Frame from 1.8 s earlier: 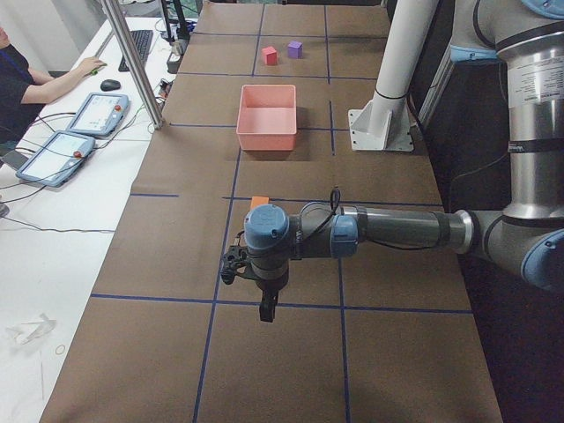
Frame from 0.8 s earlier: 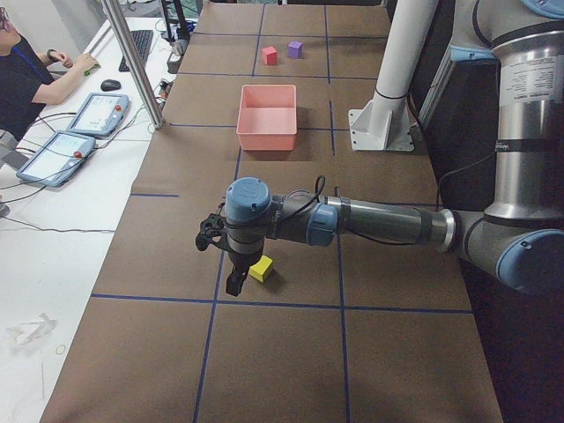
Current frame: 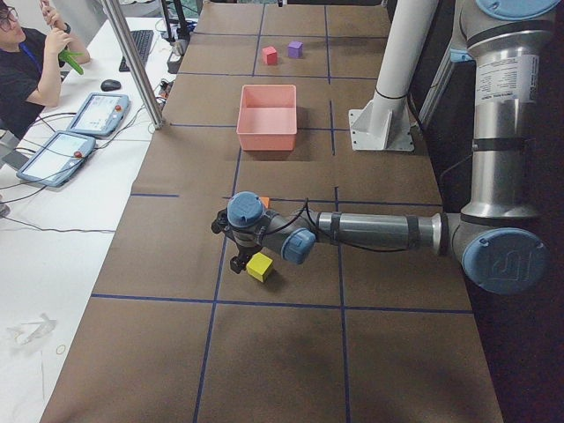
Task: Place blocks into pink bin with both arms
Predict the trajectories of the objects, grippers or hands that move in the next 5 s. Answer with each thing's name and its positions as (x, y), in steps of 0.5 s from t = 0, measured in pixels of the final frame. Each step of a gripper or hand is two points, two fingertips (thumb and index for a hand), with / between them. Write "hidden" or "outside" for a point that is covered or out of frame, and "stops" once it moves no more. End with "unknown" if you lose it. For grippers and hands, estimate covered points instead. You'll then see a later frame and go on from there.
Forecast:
yellow block: (261, 268) (261, 268) (261, 268) (261, 268) (250, 245) (251, 205) (257, 157) (263, 113) (267, 123) stops
green-handled tool: (70, 58) (70, 48) (70, 38) (70, 28) (72, 27) (72, 26) (73, 26) (73, 26) (73, 30) (72, 34) (72, 37)
hand on the left: (65, 34)/(73, 39) (63, 31)/(72, 34) (60, 28)/(71, 29) (58, 25)/(71, 25) (60, 24)/(73, 24) (60, 25)/(73, 25) (60, 26)/(72, 27) (61, 27)/(71, 29) (61, 31)/(71, 37) (51, 32)/(62, 36) (38, 32)/(49, 32)
hand on the right: (48, 11)/(42, 2) (57, 18)/(51, 9) (66, 26)/(61, 17) (74, 33)/(70, 24) (75, 33)/(71, 23) (76, 33)/(72, 23) (77, 33)/(72, 23) (78, 34)/(72, 24) (79, 36)/(72, 27) (80, 38)/(72, 31) (81, 40)/(71, 34)
robot's left gripper: (243, 268)/(261, 246) (244, 272)/(261, 251) (250, 274)/(266, 254) (255, 274)/(269, 254) (247, 252)/(256, 241) (225, 196)/(233, 186) (235, 145)/(241, 134) (262, 119)/(265, 109) (270, 120)/(274, 104) stops
robot's right gripper: (282, 6)/outside (282, 7)/outside (282, 7)/outside (283, 7)/outside (283, 7)/outside (283, 7)/outside (282, 7)/outside (282, 7)/outside (280, 11)/(276, 4) (272, 29)/(266, 22) (272, 46)/(266, 39)

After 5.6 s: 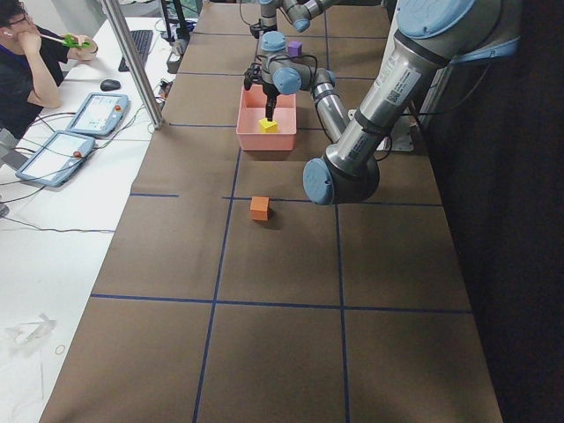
orange block: (259, 208) (259, 208) (259, 208) (259, 208) (259, 208) (259, 208) (259, 208) (259, 208) (259, 204) (259, 192) (258, 163)
red block: hidden (264, 56) (261, 56) (259, 64) (262, 86) (264, 108) (265, 115) stops
robot's left gripper: (270, 121)/(274, 105) (269, 125)/(274, 109) (259, 144)/(270, 129) (246, 170)/(262, 156) (241, 191)/(258, 176) (246, 201)/(260, 184) (254, 205)/(259, 186) (255, 217)/(260, 197) (258, 219)/(263, 200) (259, 204)/(262, 192) (255, 161)/(258, 151)
robot's right gripper: (277, 59)/(271, 51) (272, 62)/(267, 56) (263, 62)/(260, 57) (262, 64)/(262, 58) (269, 83)/(270, 76) (271, 90)/(274, 79) (263, 79)/(266, 68) (262, 76)/(264, 65) (264, 74)/(266, 63) (262, 70)/(263, 59) (262, 54)/(260, 44)

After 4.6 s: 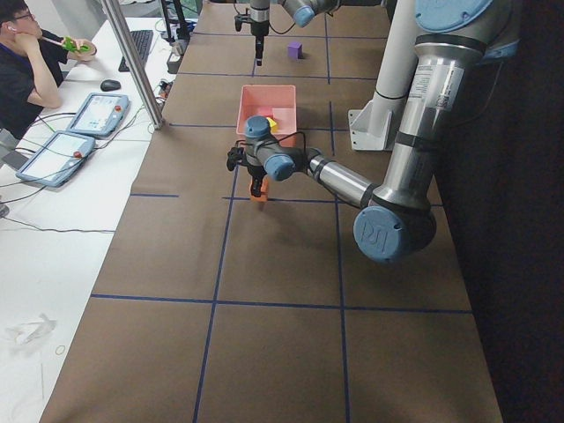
orange block: (259, 189) (257, 154) (255, 118) (254, 113) (252, 123) (251, 133) stops
robot's left gripper: (258, 196)/(261, 184) (255, 149)/(257, 139) (256, 117)/(256, 107) (257, 113)/(257, 98) (258, 111)/(258, 96) (258, 111)/(258, 96) (258, 111)/(259, 95) (259, 112)/(259, 97) (259, 112)/(260, 97) (259, 114)/(260, 99) (257, 132)/(263, 117)
robot's right gripper: (261, 66)/(262, 56) (263, 50)/(261, 40) (274, 43)/(270, 35) (284, 40)/(278, 32) (291, 38)/(281, 31) (299, 41)/(287, 35) (306, 42)/(293, 36) (305, 44)/(292, 40) (304, 49)/(292, 44) (302, 51)/(294, 48) (297, 53)/(290, 48)

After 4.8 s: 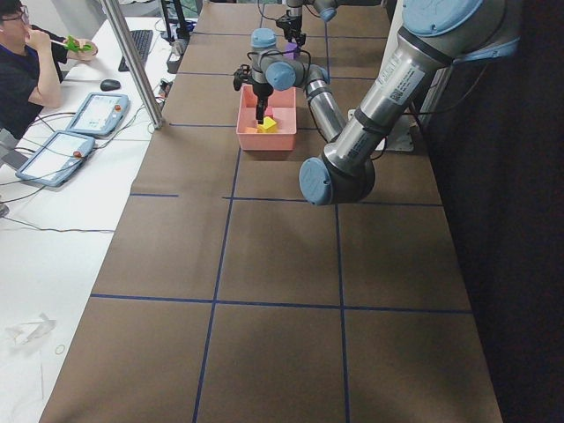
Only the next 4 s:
purple block: (292, 50) (283, 53) (275, 55) (275, 71) (278, 94) (281, 116) stops
robot's left gripper: (260, 123)/(264, 108) (245, 145)/(254, 130) (221, 175)/(235, 157) (219, 182)/(233, 163) (219, 183)/(233, 164) (211, 200)/(226, 180) (199, 254)/(215, 229) (221, 302)/(234, 272) (234, 312)/(246, 281)
robot's right gripper: (300, 52)/(293, 48) (288, 54)/(284, 49) (278, 58)/(278, 52) (281, 72)/(283, 65) (280, 71)/(282, 60) (267, 43)/(265, 33) (267, 11)/(262, 2) outside outside

